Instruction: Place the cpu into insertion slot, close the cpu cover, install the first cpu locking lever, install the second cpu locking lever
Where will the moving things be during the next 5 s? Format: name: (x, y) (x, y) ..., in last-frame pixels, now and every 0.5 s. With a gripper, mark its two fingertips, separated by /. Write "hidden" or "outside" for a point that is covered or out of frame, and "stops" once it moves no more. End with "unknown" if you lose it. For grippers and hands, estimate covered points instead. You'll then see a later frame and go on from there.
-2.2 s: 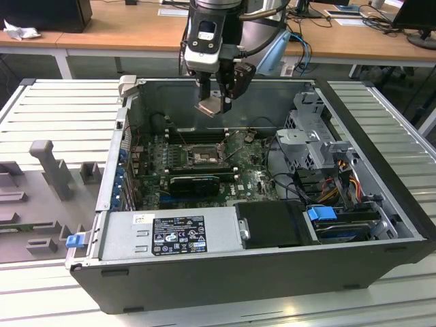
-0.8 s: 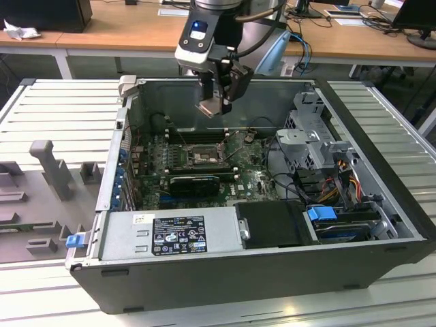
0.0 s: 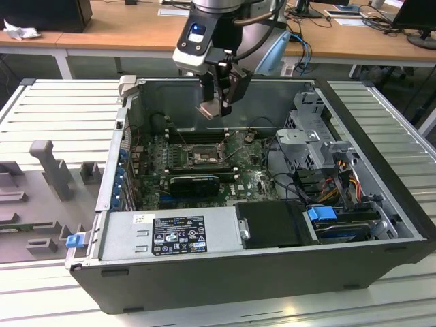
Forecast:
gripper: (224, 115)/(210, 103) (224, 116)/(210, 103) (223, 116)/(210, 103) (223, 117)/(211, 104) (223, 118)/(212, 104) (222, 119)/(214, 105) (222, 120)/(214, 106) (222, 121)/(214, 107) stops

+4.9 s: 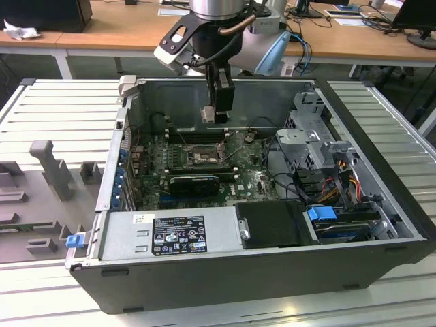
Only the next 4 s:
square silver CPU: (213, 114) (213, 117) (212, 119) (212, 120) (212, 122) (212, 124) stops
gripper: (220, 123)/(216, 109) (220, 124)/(216, 110) (220, 128)/(216, 113) (220, 130)/(216, 115) (219, 131)/(216, 116) (219, 132)/(215, 118) stops

